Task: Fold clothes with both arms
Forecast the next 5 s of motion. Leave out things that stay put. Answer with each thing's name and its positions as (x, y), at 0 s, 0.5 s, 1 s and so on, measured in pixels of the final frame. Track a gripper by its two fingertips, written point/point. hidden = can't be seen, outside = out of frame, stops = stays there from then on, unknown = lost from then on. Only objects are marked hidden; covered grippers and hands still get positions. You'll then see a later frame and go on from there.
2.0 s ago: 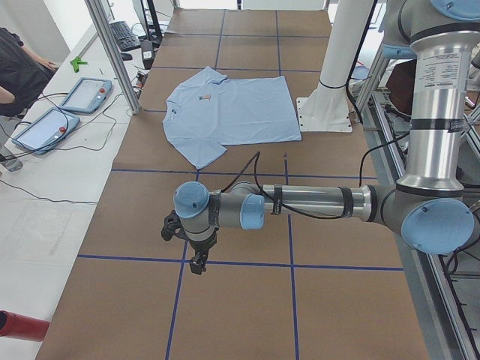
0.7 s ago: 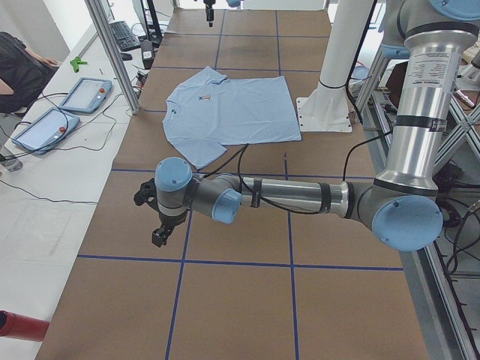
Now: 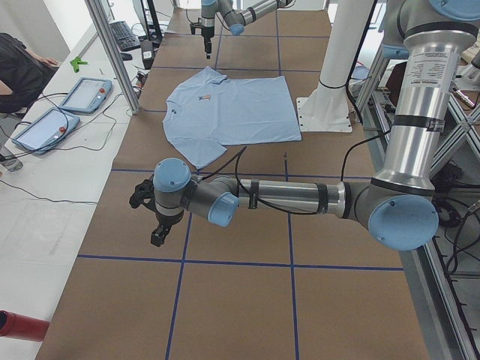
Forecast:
robot's left gripper: (161, 241)/(176, 219) (162, 241)/(176, 218) (161, 240)/(176, 218) (160, 240)/(175, 218) (160, 240)/(174, 217) (158, 239)/(174, 217) (156, 237)/(171, 214) (151, 218)/(163, 196) (167, 187)/(172, 167) (192, 167)/(192, 150) (200, 166)/(199, 151)
robot's right gripper: (209, 60)/(207, 53) (210, 68)/(209, 61) (211, 70)/(209, 65) (209, 69)/(209, 69) (206, 71)/(206, 70) (203, 84)/(202, 84) (191, 98)/(190, 97) (191, 99)/(191, 91) (197, 75)/(199, 67) (201, 57)/(202, 49) (204, 56)/(203, 48)

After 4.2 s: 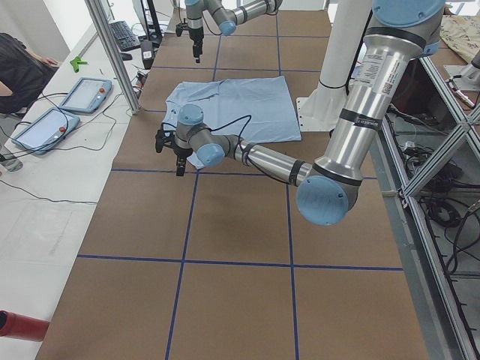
robot's left gripper: (178, 175)/(180, 157) (199, 164)/(198, 149) (199, 167)/(198, 154) (198, 172)/(197, 159) (198, 172)/(197, 162) (197, 165)/(197, 165) (197, 147)/(197, 147) (193, 126)/(193, 126) (196, 120)/(196, 120) (197, 119)/(197, 119) (201, 120)/(200, 111)
robot's right gripper: (199, 64)/(202, 56) (203, 56)/(203, 48) (204, 57)/(204, 49) (205, 58)/(204, 50) (205, 58)/(204, 50) (205, 58)/(205, 50) (206, 58)/(205, 50) (207, 58)/(206, 50) (209, 58)/(208, 50) (210, 60)/(209, 51) (211, 61)/(211, 54)

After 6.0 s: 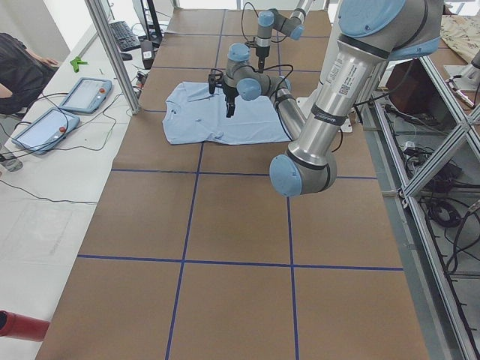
robot's left gripper: (228, 117)/(227, 102) (229, 115)/(229, 100) (230, 114)/(229, 99) (230, 115)/(229, 100) (230, 115)/(229, 100) (231, 118)/(230, 103) (259, 126)/(255, 111) (289, 134)/(282, 121) (296, 140)/(289, 128) (297, 144)/(291, 133) (300, 143)/(294, 134)
robot's right gripper: (261, 79)/(262, 71) (277, 79)/(277, 72) (280, 80)/(280, 73) (281, 81)/(280, 75) (280, 79)/(280, 79) (280, 78)/(280, 78) (279, 75)/(279, 75) stops

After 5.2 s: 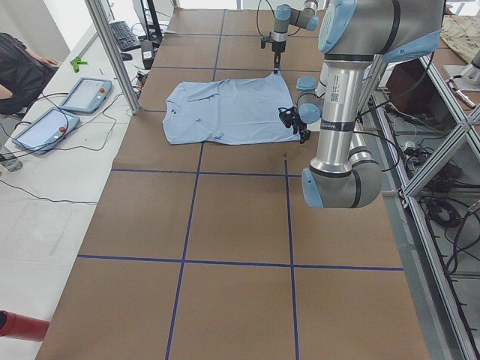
light blue T-shirt: (229, 112) (230, 112) (230, 112) (231, 111) (231, 111) (235, 109) (242, 106) (237, 106) (228, 108) (221, 109) (217, 109)
robot's left gripper: (301, 143)/(295, 134) (303, 144)/(297, 136) (302, 142)/(298, 137) (300, 138)/(300, 137) (300, 131)/(300, 130) (301, 126)/(300, 126) (306, 120)/(306, 120) (293, 119)/(293, 118) (260, 117)/(260, 117) (229, 118)/(229, 117) (205, 124)/(205, 124)
robot's right gripper: (276, 74)/(276, 74) (276, 74)/(276, 74) (275, 73)/(275, 73) (275, 73)/(275, 73) (275, 72)/(275, 72) (283, 64)/(283, 64) (296, 59)/(296, 59) (283, 60)/(283, 60) (252, 56)/(252, 56) (225, 57)/(225, 57) (209, 62)/(209, 62)

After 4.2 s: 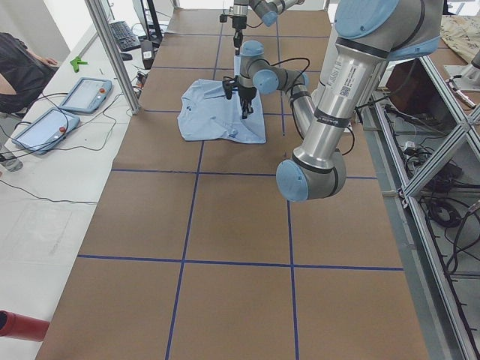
light blue T-shirt: (223, 109) (219, 109) (215, 109) stops
robot's left gripper: (244, 118)/(244, 118) (216, 117)/(216, 117) (198, 131)/(198, 131) (190, 133)/(190, 132) (186, 134)/(186, 134) (186, 136)/(186, 135) (187, 139)/(185, 127) (191, 133)/(188, 119) (193, 128)/(190, 115) stops
robot's right gripper: (238, 56)/(238, 56) (215, 59)/(215, 59) (206, 64)/(206, 64) (200, 69)/(201, 69) (196, 71)/(196, 71) (196, 73)/(196, 73) (196, 75)/(202, 70) (216, 76)/(220, 71) (232, 80)/(235, 74) (238, 83)/(240, 77) (240, 82)/(241, 80)

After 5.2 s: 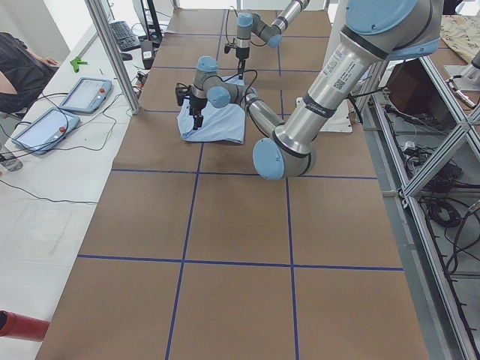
light blue T-shirt: (214, 110) (231, 104) (247, 97) stops
robot's left gripper: (195, 130)/(192, 116) (195, 129)/(192, 115) (197, 129)/(194, 115) (207, 127)/(203, 113) (239, 130)/(232, 117) (260, 130)/(252, 120) (262, 133)/(254, 125) (262, 133)/(255, 126) (261, 132)/(258, 129) (260, 129)/(260, 129) (248, 129)/(248, 129)
robot's right gripper: (241, 80)/(241, 80) (257, 80)/(257, 79) (287, 76)/(287, 76) (294, 75)/(293, 72) (272, 68)/(273, 64) (263, 65)/(265, 61) stops

